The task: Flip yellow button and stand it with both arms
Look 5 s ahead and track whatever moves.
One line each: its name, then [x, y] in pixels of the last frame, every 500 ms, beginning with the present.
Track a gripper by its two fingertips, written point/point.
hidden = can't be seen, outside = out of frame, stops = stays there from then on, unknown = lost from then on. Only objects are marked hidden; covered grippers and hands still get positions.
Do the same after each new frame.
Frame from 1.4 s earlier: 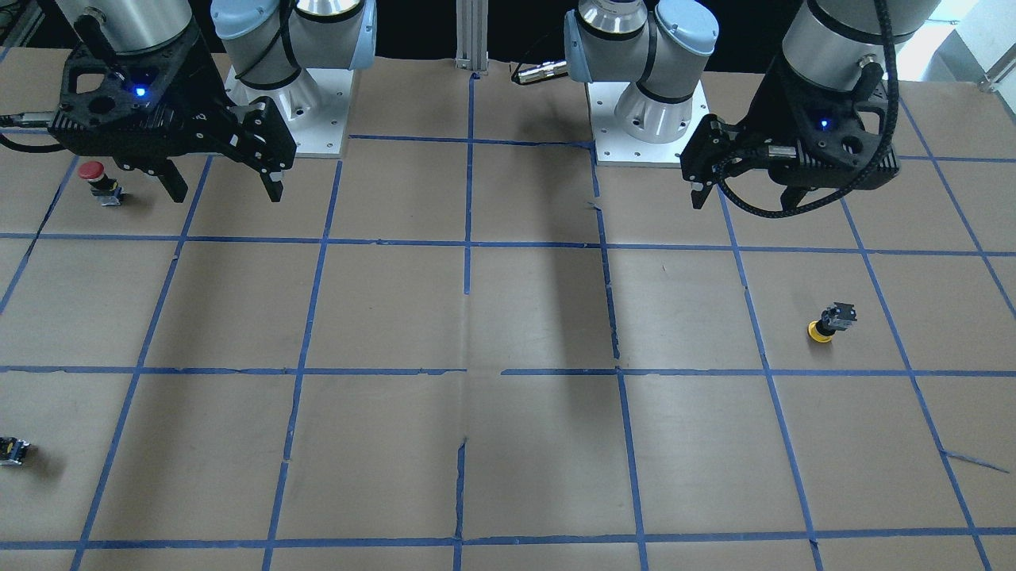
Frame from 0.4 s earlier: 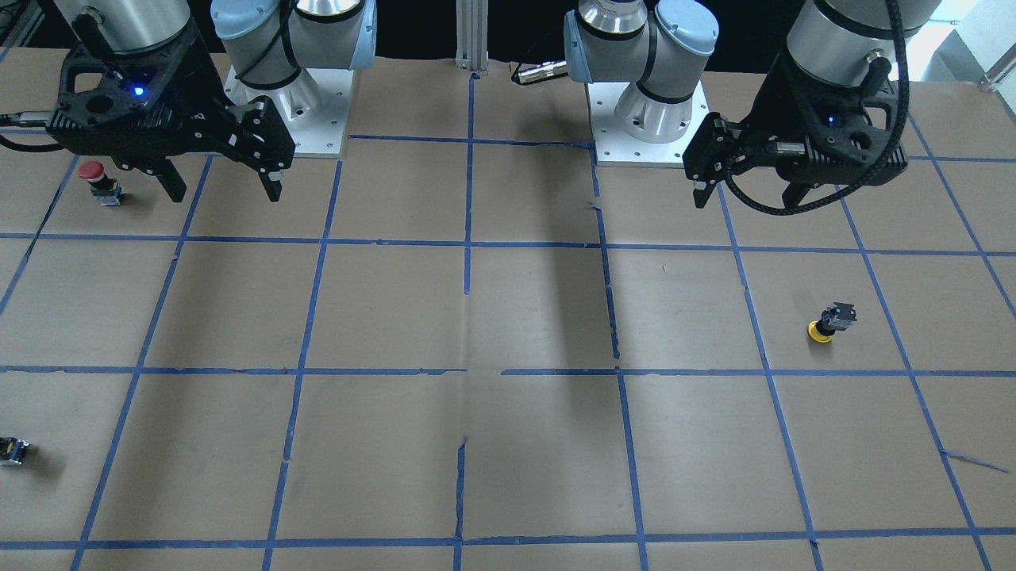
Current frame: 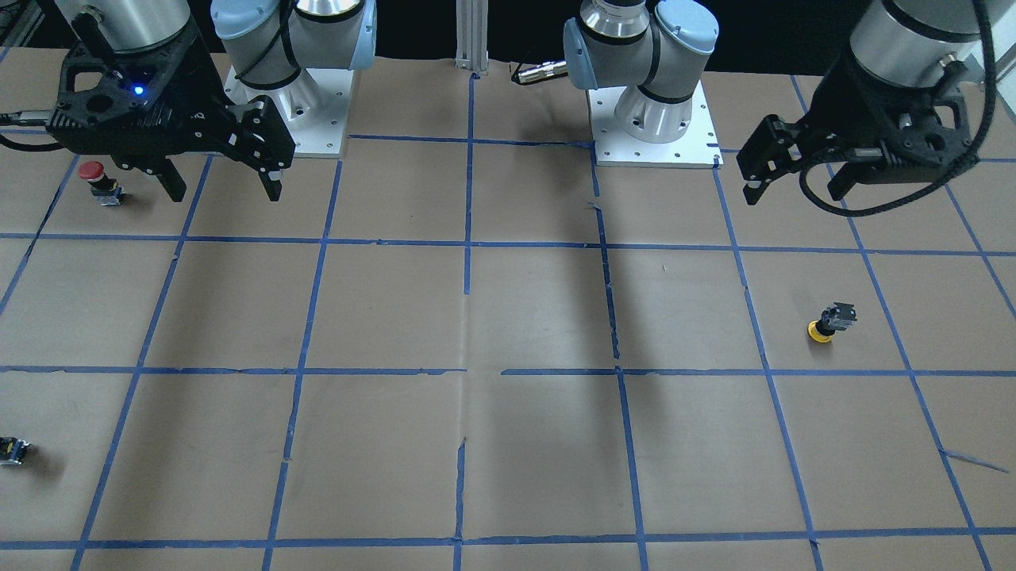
robot's left gripper: [829, 195]/[752, 199] [882, 219]/[815, 222] [910, 271]/[849, 267] [894, 299]/[838, 291] [876, 308]/[822, 299] [876, 311]/[822, 302] [874, 317]/[821, 307] [870, 331]/[817, 322] [862, 332]/[815, 325] [859, 328]/[817, 322] [852, 326]/[818, 321]

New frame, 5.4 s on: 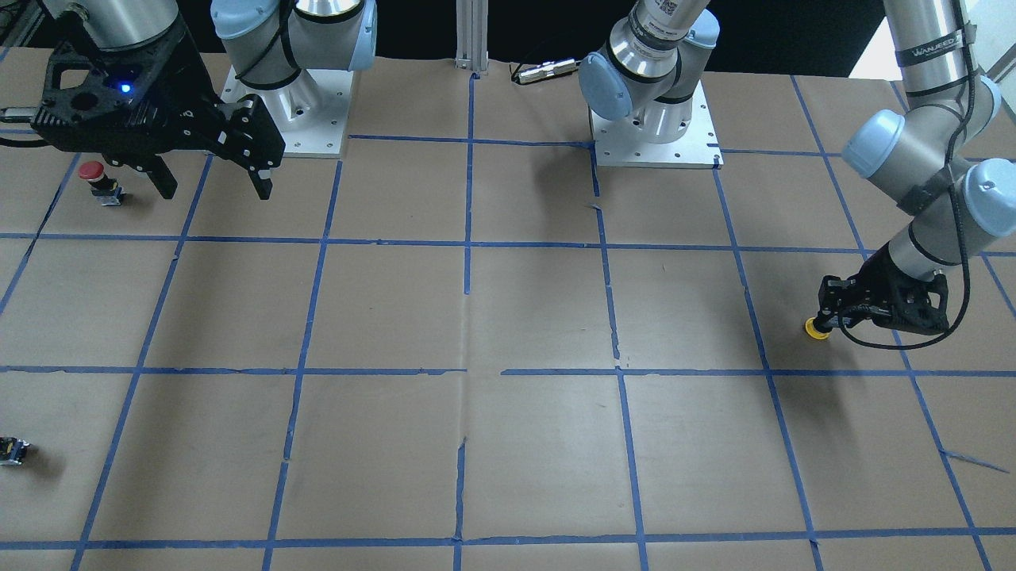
yellow push button: [829, 319] [788, 316] [683, 301] [576, 280] [515, 235] [453, 190] [394, 145] [392, 126] [391, 117] [391, 114] [391, 109]
robot's left gripper: [843, 323]/[820, 319] [809, 321]/[785, 315] [714, 318]/[690, 309] [577, 281]/[553, 270] [463, 221]/[444, 204] [416, 173]/[403, 150] [407, 156]/[396, 132] [404, 141]/[396, 112] [402, 133]/[397, 103] [402, 130]/[397, 99] [402, 125]/[397, 92]
robot's right gripper: [264, 194]/[177, 193] [262, 194]/[175, 193] [262, 194]/[175, 193] [241, 194]/[155, 192] [147, 196]/[76, 199] [119, 167]/[94, 181] [186, 155]/[190, 181] [183, 165]/[214, 206] [247, 161]/[271, 193] [312, 134]/[327, 179] [329, 83]/[343, 144]

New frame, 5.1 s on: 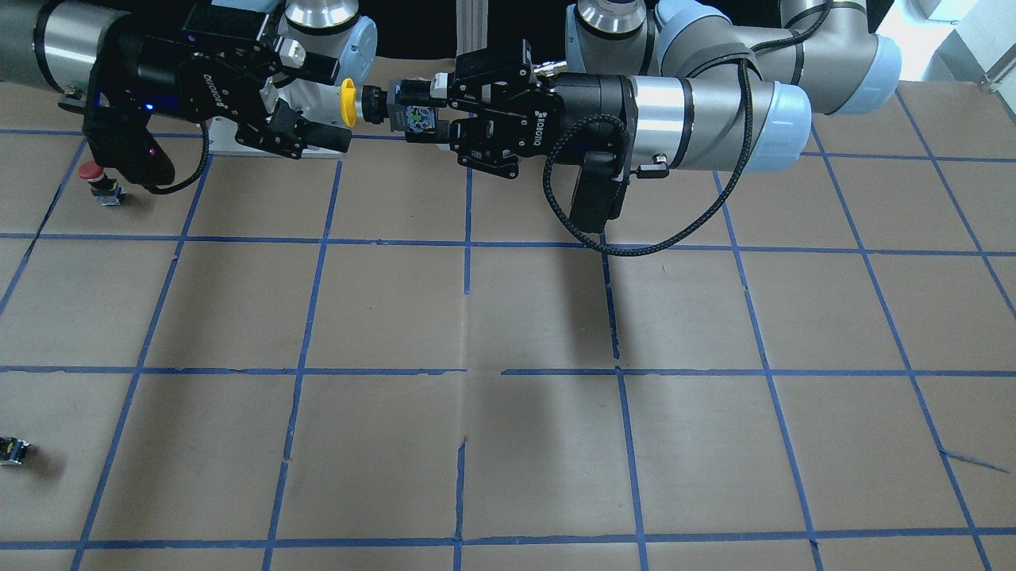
yellow push button: [391, 108] [391, 108] [391, 108] [391, 108] [390, 108] [388, 108] [376, 119] [341, 156] [305, 193] [265, 211] [196, 217]
robot's left gripper: [402, 125]/[397, 92] [402, 126]/[397, 93] [402, 125]/[397, 93] [402, 124]/[397, 91] [402, 125]/[397, 92] [404, 130]/[398, 94] [428, 150]/[421, 90] [560, 222]/[578, 161] [616, 282]/[611, 247] [660, 292]/[622, 284] [689, 267]/[632, 274]
robot's right gripper: [340, 76]/[351, 139] [369, 70]/[376, 129] [365, 75]/[372, 130] [366, 81]/[373, 131] [374, 92]/[378, 123] [373, 93]/[377, 122] [374, 94]/[377, 121] [377, 111]/[369, 131] [315, 182]/[293, 195] [276, 206]/[252, 222] [208, 208]/[188, 231]

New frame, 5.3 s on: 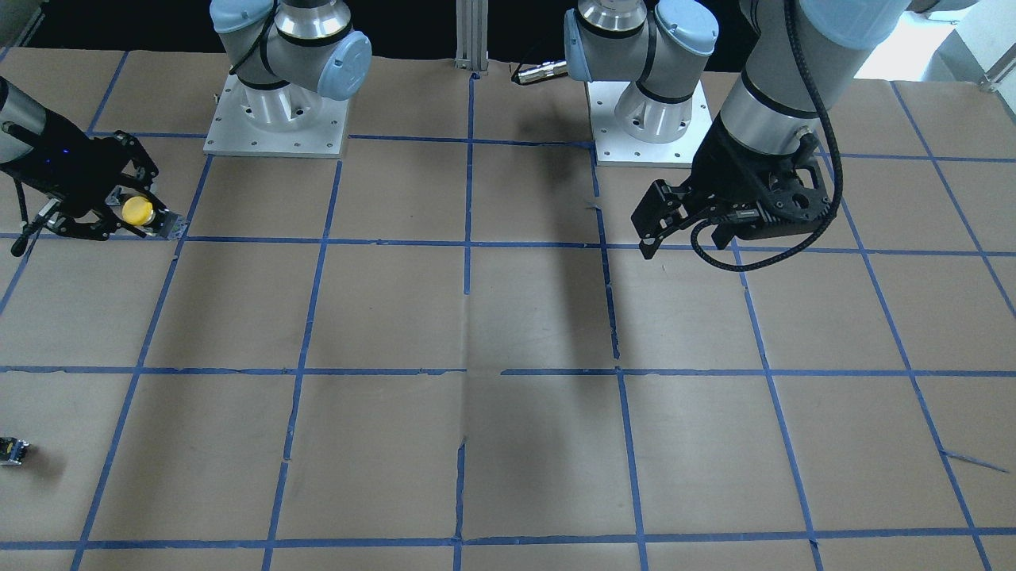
yellow push button: [152, 217] [116, 234] [86, 250] [58, 266] [35, 278] [31, 282] [35, 285] [41, 287] [46, 288] [51, 287] [57, 288]
robot's left gripper: [712, 246]/[646, 255] [742, 225]/[669, 232] [747, 214]/[672, 219] [764, 205]/[689, 212] stops
robot's right gripper: [166, 209]/[148, 233] [122, 224]/[109, 248] [94, 233]/[85, 257] [60, 253]/[53, 277] [36, 266]/[31, 288] [28, 269]/[29, 290] [30, 271]/[37, 289] [30, 273]/[43, 287] [37, 276]/[56, 286] [42, 276]/[62, 283] [45, 276]/[65, 283]

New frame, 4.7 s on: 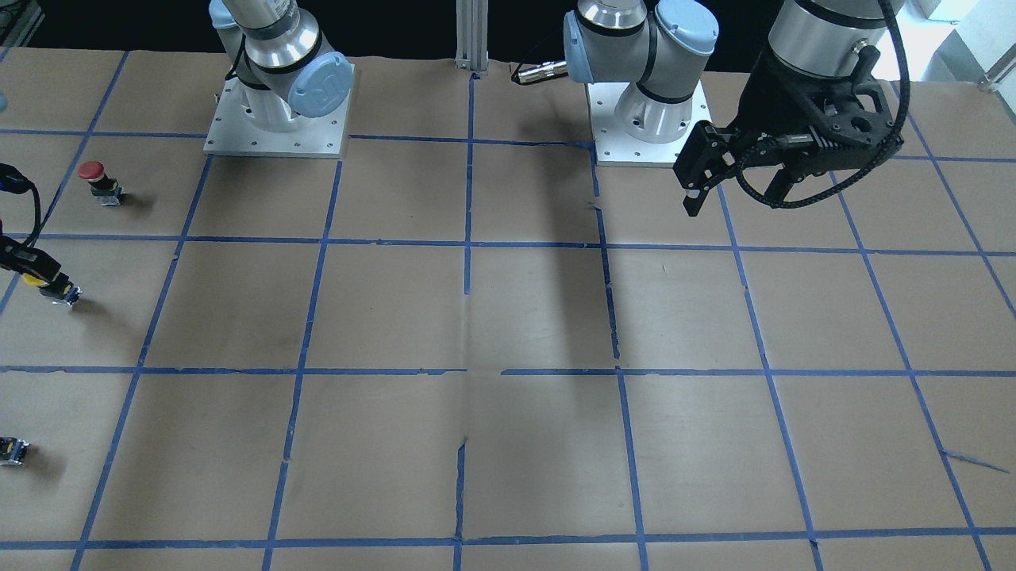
robot's right gripper: [43, 276]/[64, 282] [48, 278]/[68, 284] [39, 275]/[76, 286] [9, 269]/[56, 286] outside/[28, 249] outside/[19, 218] [58, 166]/[31, 227] [141, 180]/[79, 239] [226, 203]/[145, 239] [282, 236]/[193, 248] [295, 241]/[206, 246]

